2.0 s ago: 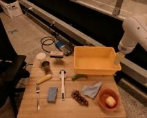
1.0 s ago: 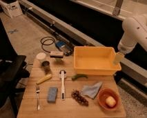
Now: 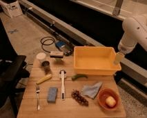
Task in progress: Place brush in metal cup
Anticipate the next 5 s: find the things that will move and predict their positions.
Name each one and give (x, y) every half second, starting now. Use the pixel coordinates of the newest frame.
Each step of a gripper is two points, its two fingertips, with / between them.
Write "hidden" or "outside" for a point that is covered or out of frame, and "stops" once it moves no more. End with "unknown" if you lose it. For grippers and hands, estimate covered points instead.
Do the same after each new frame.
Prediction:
robot's right gripper: (115, 64)/(123, 54) (109, 60)/(116, 48) (92, 59)/(97, 45) (83, 60)/(86, 45) (82, 59)/(85, 44) (68, 62)/(70, 47) (55, 72)/(56, 57) (52, 77)/(54, 62) (52, 77)/(54, 63) (53, 79)/(56, 66) (53, 84)/(58, 72)

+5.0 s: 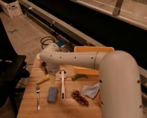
white dish brush with black bristles: (63, 84) (63, 84) (63, 84) (63, 84) (63, 84) (63, 84) (64, 82) (61, 73) (56, 67) (52, 67) (48, 68)
robot's right gripper: (53, 84)/(58, 72) (56, 86)/(63, 76) (58, 87)/(67, 78) (58, 86)/(67, 77) (58, 87)/(67, 78) (59, 87)/(64, 81) (62, 82)/(62, 81) (60, 72)/(61, 72) (53, 66)/(53, 66) (48, 67)/(48, 66) (45, 69)/(45, 68)

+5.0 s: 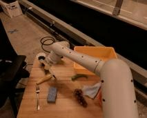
white dish brush with black bristles: (48, 68) (49, 68) (51, 70) (53, 70) (54, 70) (54, 70) stops
robot's right gripper: (45, 69)/(45, 68) (46, 70)/(47, 69) (49, 72)/(49, 71) (52, 71)/(52, 70) (53, 71)/(53, 70) (52, 71)/(53, 70) (51, 70)/(52, 69) (50, 70)/(50, 69) (49, 73)/(52, 67) (49, 74)/(54, 66) (51, 73)/(56, 64)

